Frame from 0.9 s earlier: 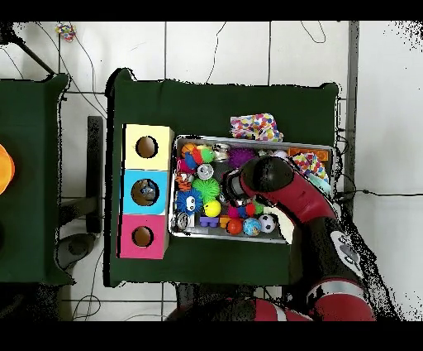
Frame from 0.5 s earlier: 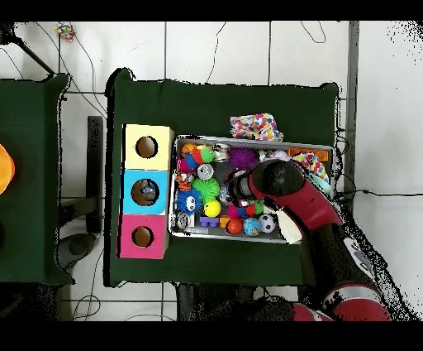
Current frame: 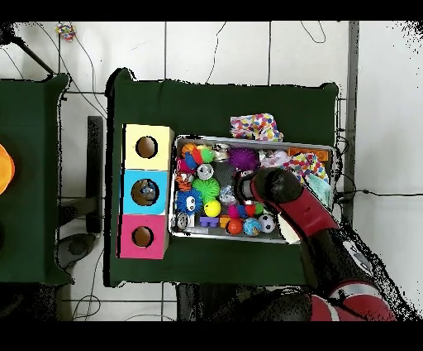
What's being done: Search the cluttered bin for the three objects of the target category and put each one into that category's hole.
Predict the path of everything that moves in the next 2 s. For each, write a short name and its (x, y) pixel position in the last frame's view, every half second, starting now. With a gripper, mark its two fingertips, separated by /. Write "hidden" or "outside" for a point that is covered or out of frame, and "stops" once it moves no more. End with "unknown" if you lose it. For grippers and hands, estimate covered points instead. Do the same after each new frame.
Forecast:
gripper: (236, 183)/(238, 195) (228, 184)/(231, 195) (226, 187)/(230, 198) (233, 184)/(238, 195) (248, 178)/(248, 180)

